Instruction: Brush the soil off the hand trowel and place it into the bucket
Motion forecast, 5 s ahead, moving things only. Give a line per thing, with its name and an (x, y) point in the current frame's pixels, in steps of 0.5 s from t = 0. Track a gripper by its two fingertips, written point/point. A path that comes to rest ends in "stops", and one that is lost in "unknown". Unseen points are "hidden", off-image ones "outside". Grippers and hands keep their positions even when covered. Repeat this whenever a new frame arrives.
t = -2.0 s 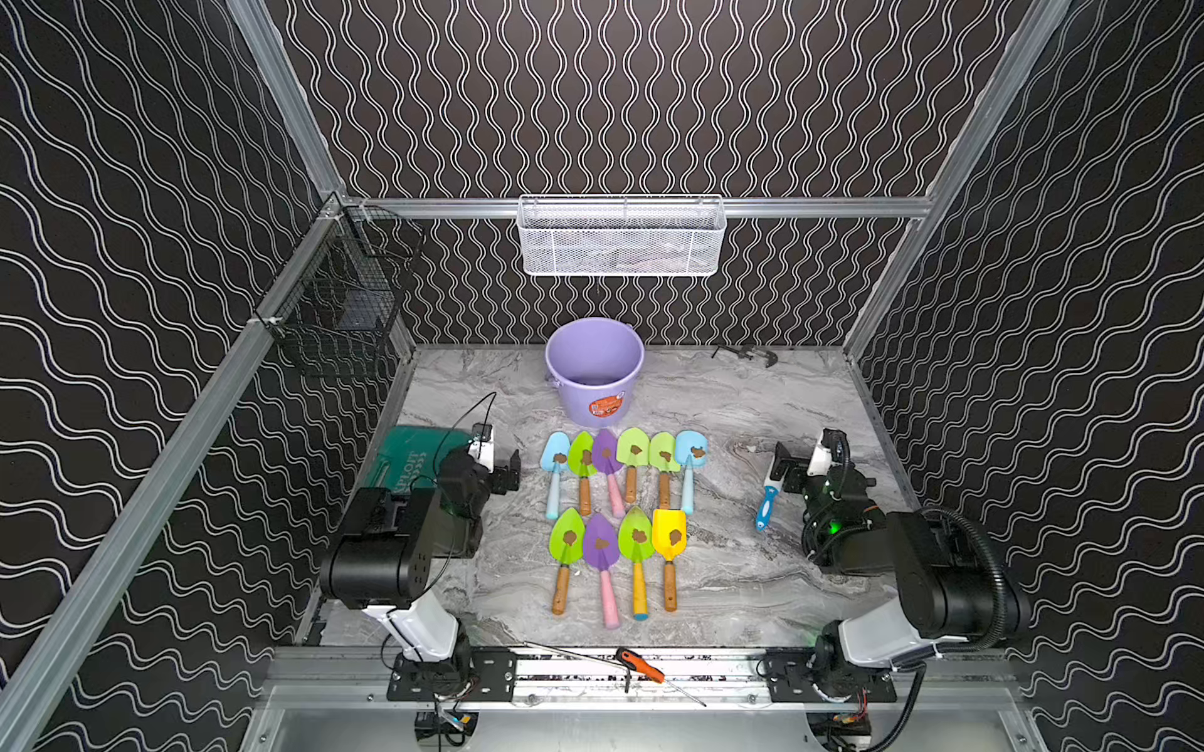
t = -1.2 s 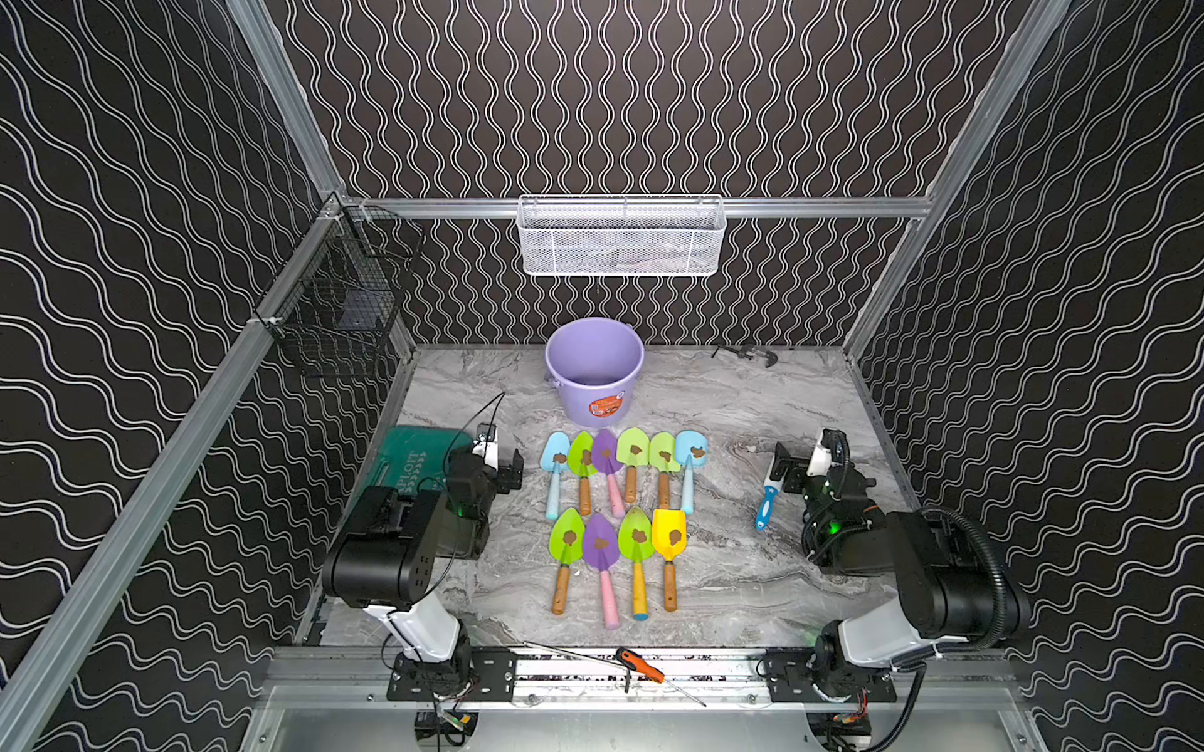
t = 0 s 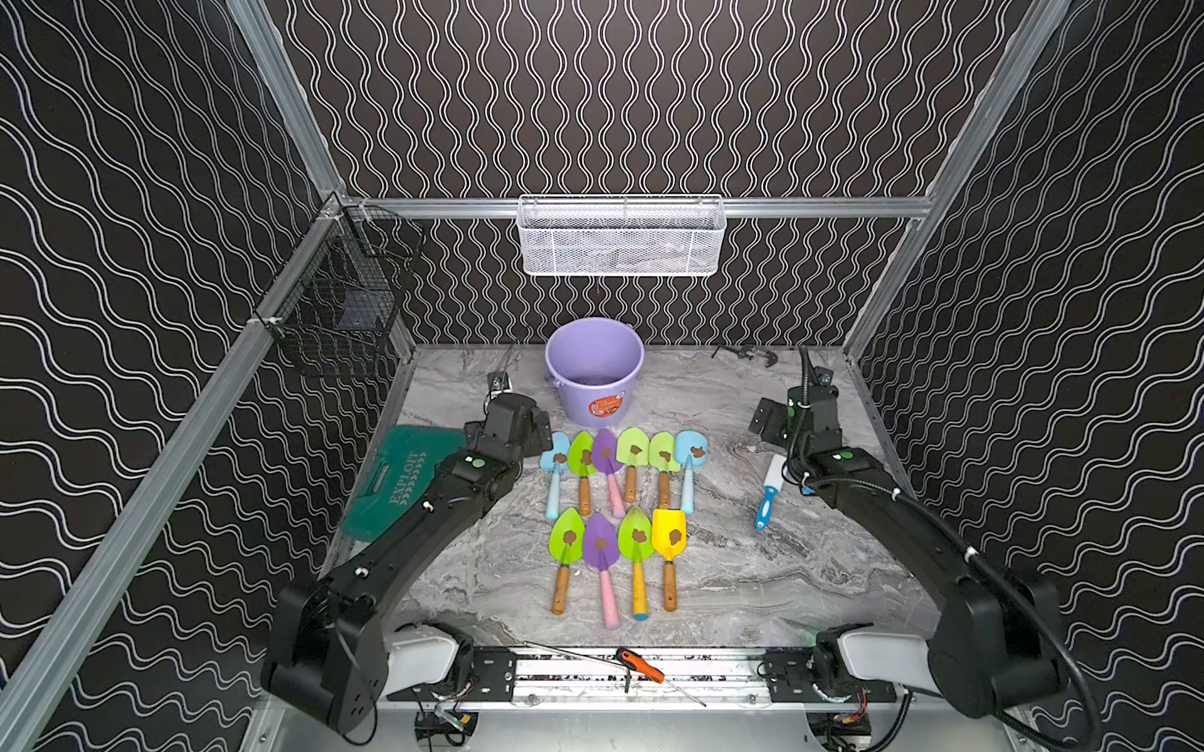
blue and white brush: (771, 491) (771, 491) (771, 491) (771, 491) (771, 491) (725, 463) (664, 471) (649, 475) (634, 479) (626, 471) (626, 463)
robot's left gripper: (488, 427)/(538, 419) (531, 468)/(575, 465) (554, 468)/(594, 466) (565, 471)/(600, 470) (582, 468)/(584, 468) (594, 464)/(623, 463) (619, 453)/(641, 452) (629, 450)/(647, 449) (636, 450)/(644, 449) (633, 436)/(638, 434) (629, 440)/(634, 435)
robot's right gripper: (762, 407)/(809, 422) (752, 461)/(780, 476) (755, 486)/(778, 500) (761, 496)/(777, 507) (766, 496)/(770, 499) (712, 471)/(715, 473) (665, 480)/(666, 481) (639, 484)/(640, 485) (633, 485)/(633, 486) (644, 461)/(657, 462) (642, 466)/(661, 462)

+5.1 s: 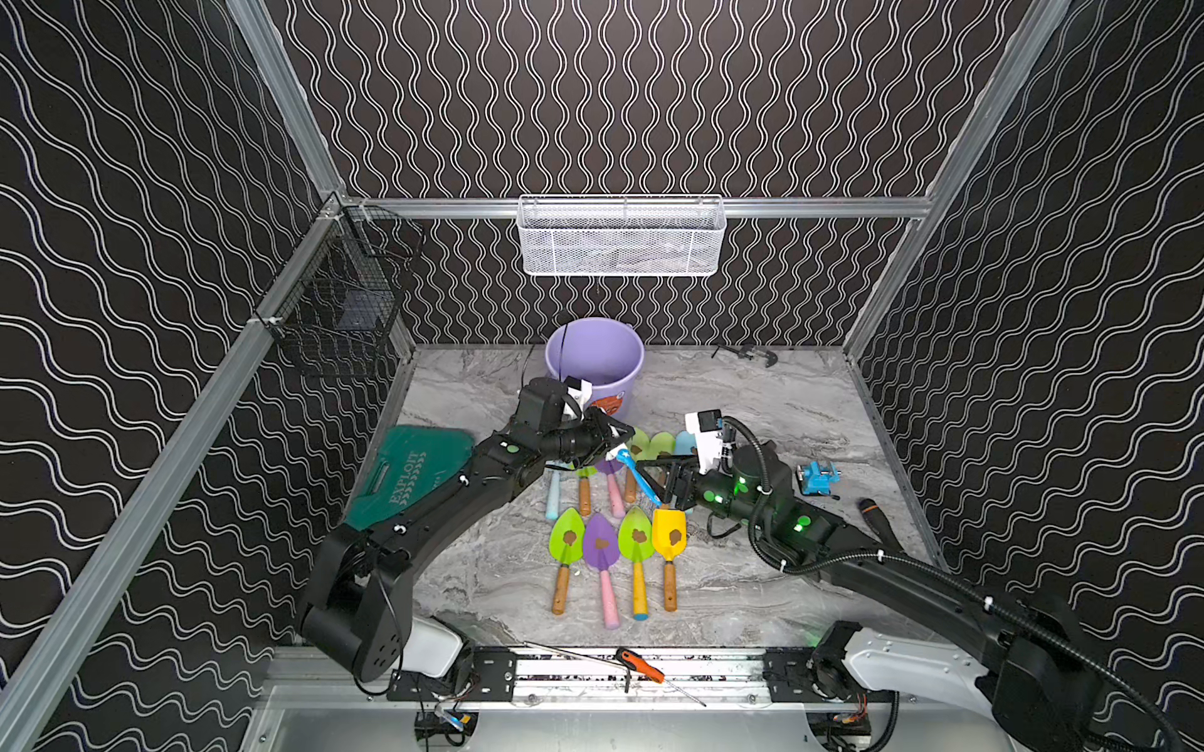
robot's right gripper: (638, 464)/(657, 460) (625, 469)/(642, 464) (618, 471)/(632, 467) (617, 473)/(623, 471) (617, 472)/(627, 469) (613, 486)/(627, 481) (621, 487)/(635, 482) (616, 486)/(628, 482) stops

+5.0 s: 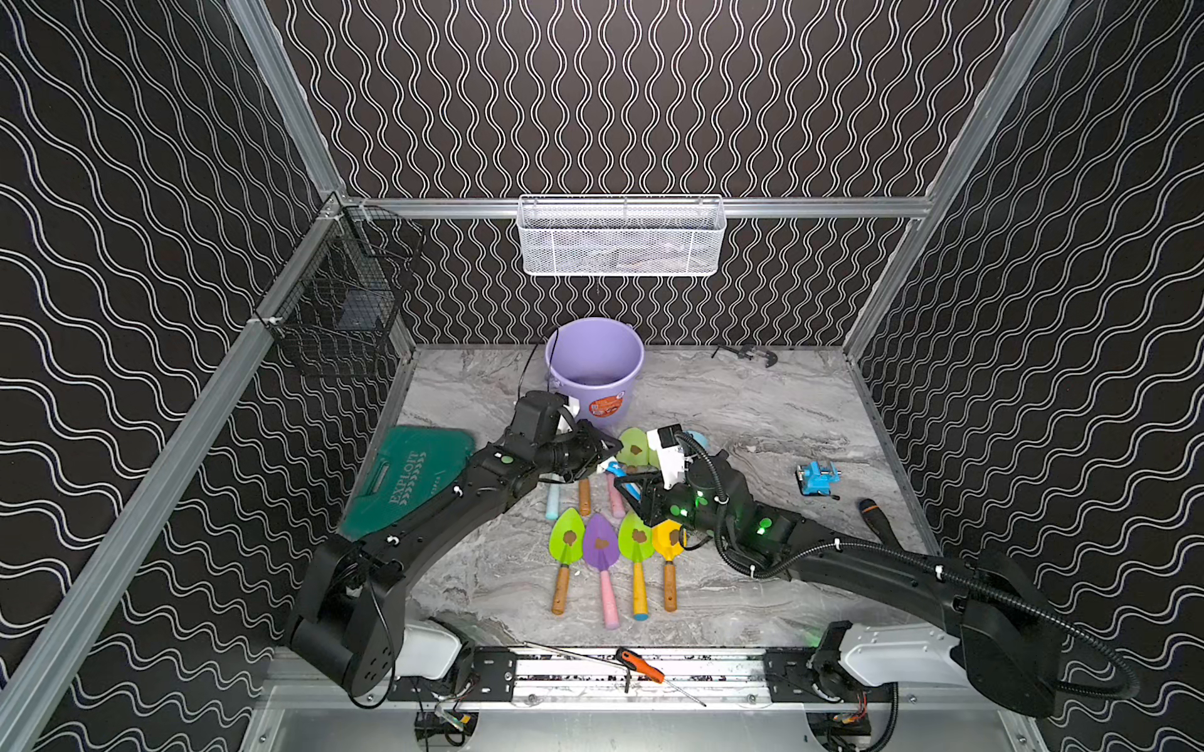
blue and white brush: (615, 470) (620, 470) (639, 468) (669, 464) stops
robot's left gripper: (618, 450)/(623, 445) (619, 452)/(624, 447) (567, 431)/(610, 420) (527, 465)/(576, 467) (527, 489)/(564, 491) (538, 488)/(563, 489) (543, 491)/(562, 492) (551, 488)/(553, 488) (547, 484)/(548, 484) (535, 486)/(561, 488) (546, 498)/(567, 499)
robot's right gripper: (615, 482)/(624, 479) (613, 484)/(622, 481) (641, 476)/(650, 475) (671, 484)/(681, 483) stops

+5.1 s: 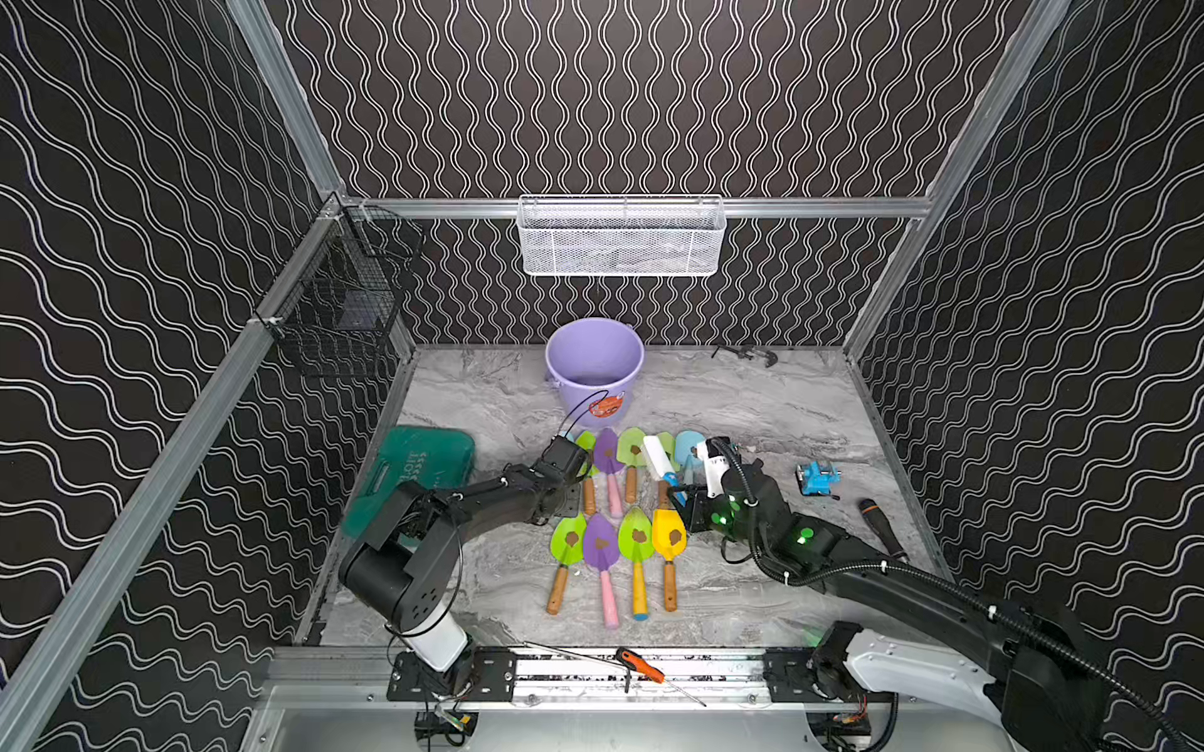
blue and white brush: (668, 474) (665, 472) (658, 468) (652, 465) (635, 472) (608, 490) (605, 480) (607, 465) (605, 474) (620, 457) (639, 448)
robot's left gripper: (548, 498)/(568, 500) (554, 495)/(566, 496) (556, 481)/(565, 482) (554, 482)/(564, 483) (555, 492)/(566, 494) (548, 498)/(559, 501) (545, 501)/(556, 505) (543, 502)/(553, 505) (542, 503)/(552, 507) (541, 507)/(551, 511) (561, 469)/(567, 464)
robot's right gripper: (668, 491)/(677, 491) (668, 492)/(677, 491) (666, 487)/(675, 487) (657, 481)/(665, 480) (640, 491)/(649, 488) (614, 505)/(622, 500) (624, 484)/(634, 479) (604, 500)/(613, 495) (612, 488)/(621, 483) (625, 470)/(635, 468) (656, 465)/(664, 465)

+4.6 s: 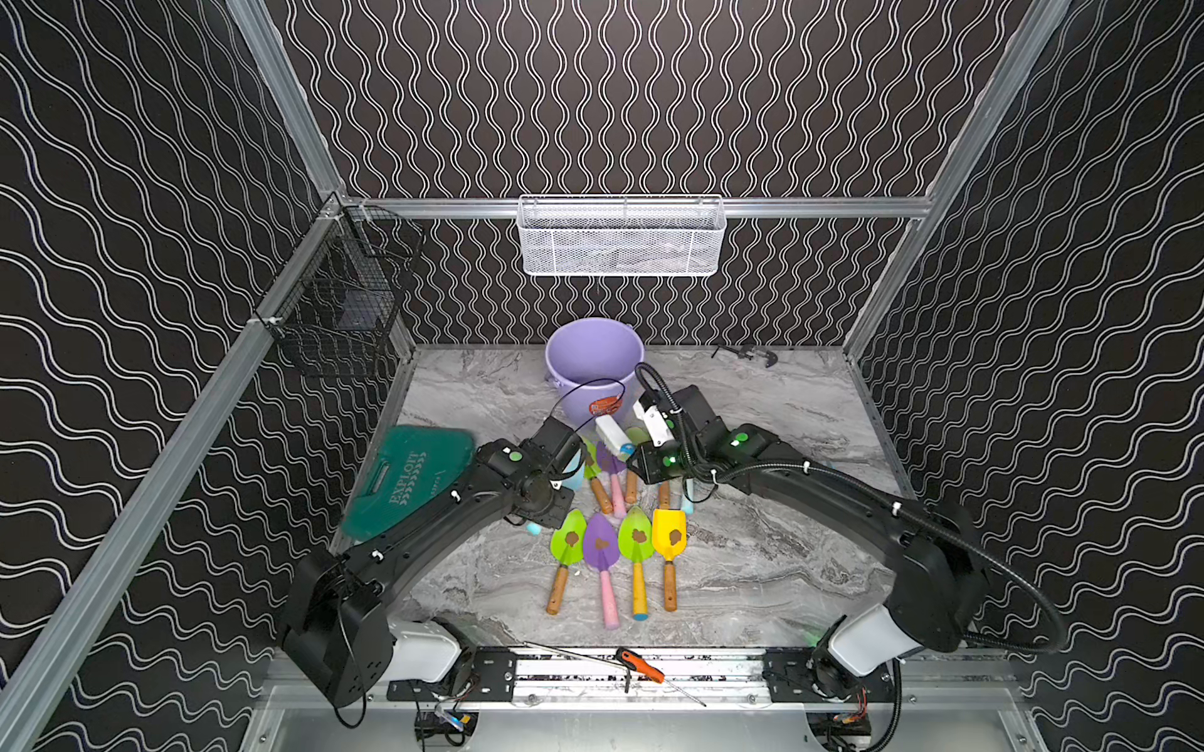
blue and white brush: (625, 449) (641, 448) (636, 443) (619, 439) (609, 449) (611, 444) (612, 433) (602, 445) (611, 447) (637, 453) (657, 456)
light blue trowel: (559, 489) (565, 450) (568, 434) (568, 434) (567, 432) (566, 431) (566, 432) (565, 431) (563, 424) (555, 429) (556, 398)
robot's left gripper: (543, 509)/(553, 513) (565, 462)/(568, 457) (571, 448)/(572, 442) (571, 454)/(572, 447) (570, 453)/(572, 447) (570, 455)/(571, 449) (570, 456)/(571, 450) (569, 455)/(571, 449) (569, 455)/(571, 449) (552, 474)/(561, 473) (546, 420)/(556, 420)
robot's right gripper: (627, 465)/(636, 463) (654, 465)/(662, 466) (636, 464)/(641, 465) (619, 449)/(624, 451) (599, 469)/(604, 471) (614, 468)/(619, 471) (604, 452)/(609, 455) (589, 465)/(595, 468) (606, 474)/(611, 477) (632, 480)/(639, 482) (650, 486)/(659, 486)

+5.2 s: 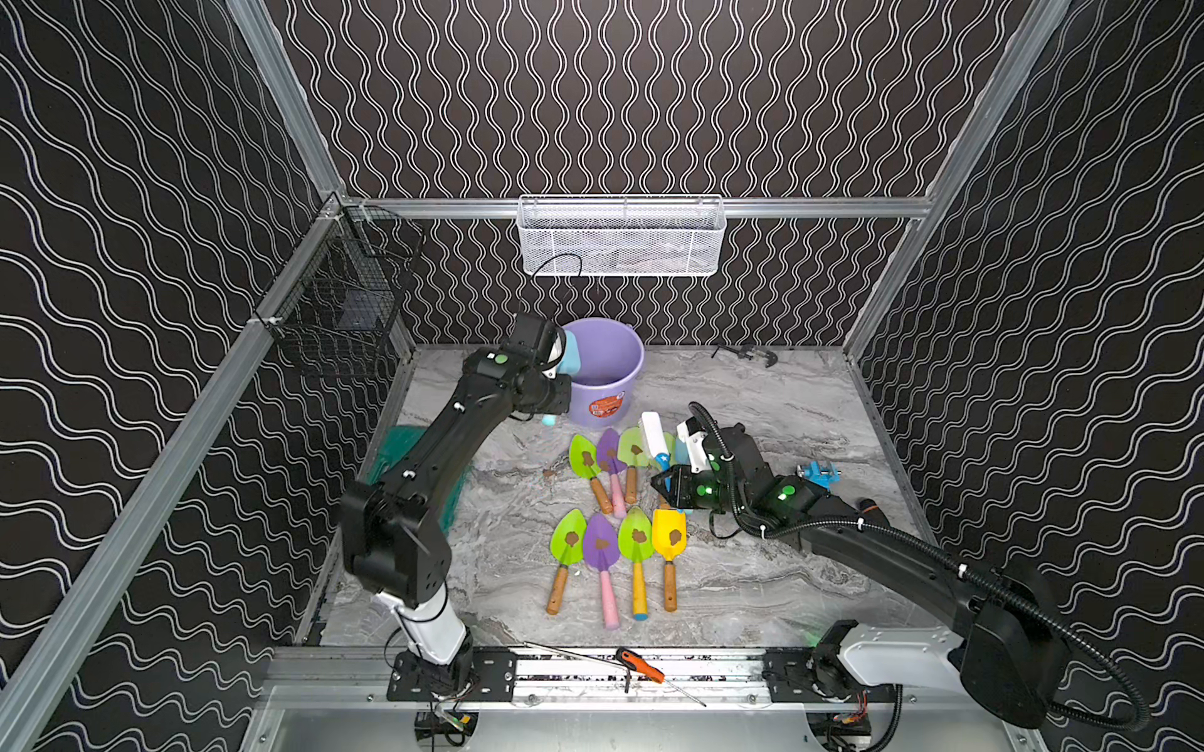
blue and white brush: (660, 455) (658, 453) (645, 463) (631, 472) (618, 479) (611, 478) stops
light blue trowel: (561, 374) (574, 359) (581, 369) (589, 378) stops
robot's left gripper: (552, 400)/(563, 401) (563, 380)/(574, 381) (556, 364)/(578, 366) (575, 450)/(616, 446) (604, 472)/(628, 466) (627, 469)/(631, 466) (605, 477)/(608, 472) (605, 463)/(608, 458) (608, 463)/(610, 458) stops
robot's right gripper: (652, 482)/(660, 483) (650, 480)/(659, 480) (650, 475)/(659, 475) (632, 508)/(640, 505) (617, 510)/(625, 507) (617, 514)/(627, 510) (627, 513)/(646, 505) (624, 499)/(638, 493) (614, 491)/(627, 485) stops

